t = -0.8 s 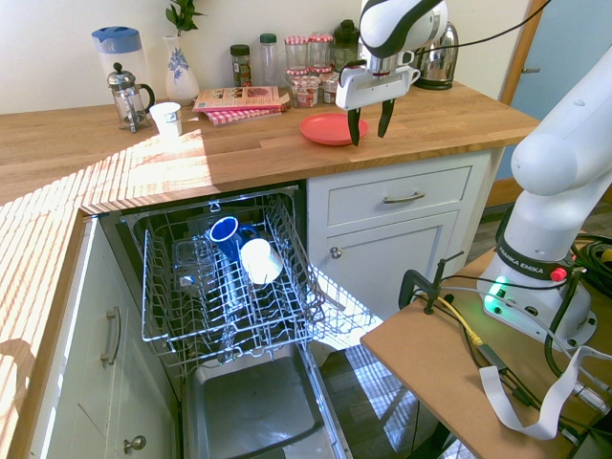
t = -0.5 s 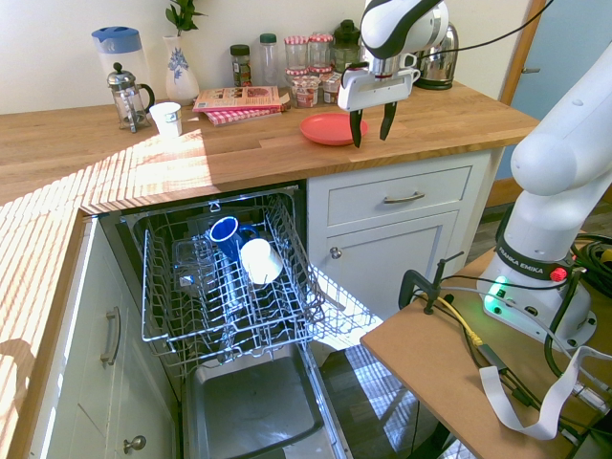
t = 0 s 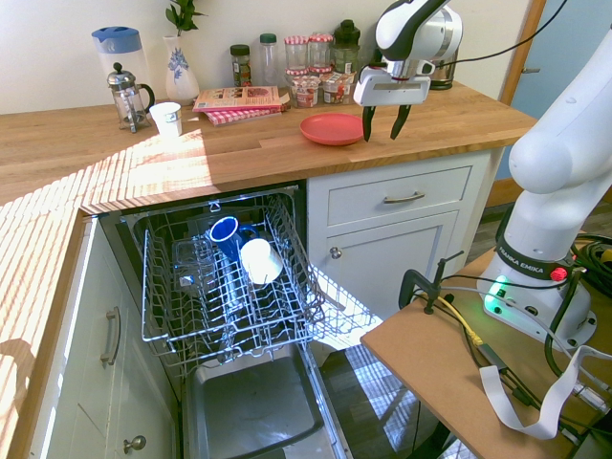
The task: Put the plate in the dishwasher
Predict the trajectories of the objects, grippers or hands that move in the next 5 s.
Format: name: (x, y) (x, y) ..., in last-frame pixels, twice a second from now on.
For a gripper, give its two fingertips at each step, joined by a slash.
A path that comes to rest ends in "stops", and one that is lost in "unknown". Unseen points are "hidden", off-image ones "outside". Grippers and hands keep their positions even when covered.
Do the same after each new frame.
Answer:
red plate: (334, 129) (334, 129) (334, 129) (327, 130) (322, 130) (319, 131) (293, 106) (208, 132) (198, 213) (202, 251) (212, 275)
gripper: (394, 136)/(369, 137) (385, 123)/(361, 120) (367, 128)/(344, 123) (358, 129)/(342, 124) (351, 130)/(345, 128) (347, 127)/(347, 127) (315, 80)/(315, 80) (214, 104)/(214, 104) (184, 191)/(184, 191) (183, 219)/(183, 219) (177, 253)/(177, 253)

